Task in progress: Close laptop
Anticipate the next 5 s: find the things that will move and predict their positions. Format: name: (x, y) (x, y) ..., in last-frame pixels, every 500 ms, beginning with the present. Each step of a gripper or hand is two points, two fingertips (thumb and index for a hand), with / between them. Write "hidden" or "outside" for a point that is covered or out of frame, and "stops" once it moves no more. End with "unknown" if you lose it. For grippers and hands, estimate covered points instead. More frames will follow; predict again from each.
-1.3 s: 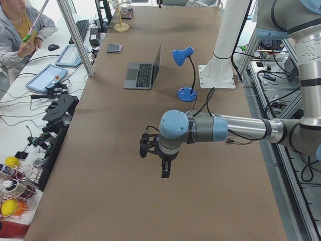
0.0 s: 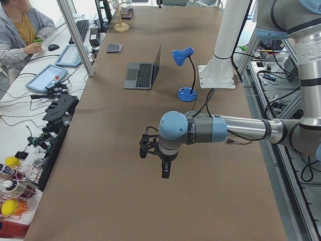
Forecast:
hand on the right: (36, 40)/(39, 43) (33, 43)/(34, 46) (34, 45)/(35, 49) (35, 42)/(36, 45) (36, 38)/(38, 42) stops
robot's left gripper: (165, 174)/(167, 154) (165, 174)/(167, 154) (164, 170)/(165, 151) (158, 133)/(158, 122) (162, 84)/(162, 84) (169, 73)/(169, 73) (166, 70)/(166, 70) (165, 70)/(165, 70) (160, 68)/(160, 68) (153, 69)/(153, 69) (143, 71)/(143, 71)
robot's right gripper: (160, 7)/(158, 4) (161, 7)/(158, 4) (161, 8)/(159, 5) (161, 16)/(160, 14) (166, 33)/(166, 32) (170, 41)/(170, 41) (168, 44)/(168, 44) (167, 46)/(167, 46) (163, 46)/(163, 46) (156, 47)/(156, 47) (145, 47)/(145, 47)

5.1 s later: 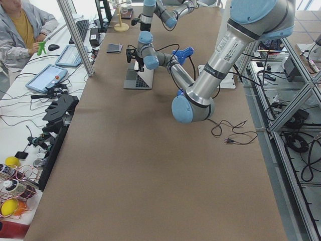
robot's left gripper: (141, 71)/(141, 71) (130, 74)/(130, 74) (126, 79)/(126, 79) (127, 81)/(127, 81) (127, 76)/(127, 76) (130, 82)/(131, 76) (138, 114)/(142, 100) (148, 152)/(154, 136) (155, 171)/(160, 154) (158, 172)/(162, 154) (160, 171)/(163, 153)
robot's right gripper: (143, 48)/(143, 48) (135, 52)/(135, 52) (131, 59)/(131, 59) (133, 63)/(133, 63) (129, 56)/(129, 56) (132, 30)/(132, 30) (148, 11)/(148, 10) (159, 7)/(157, 4) stops

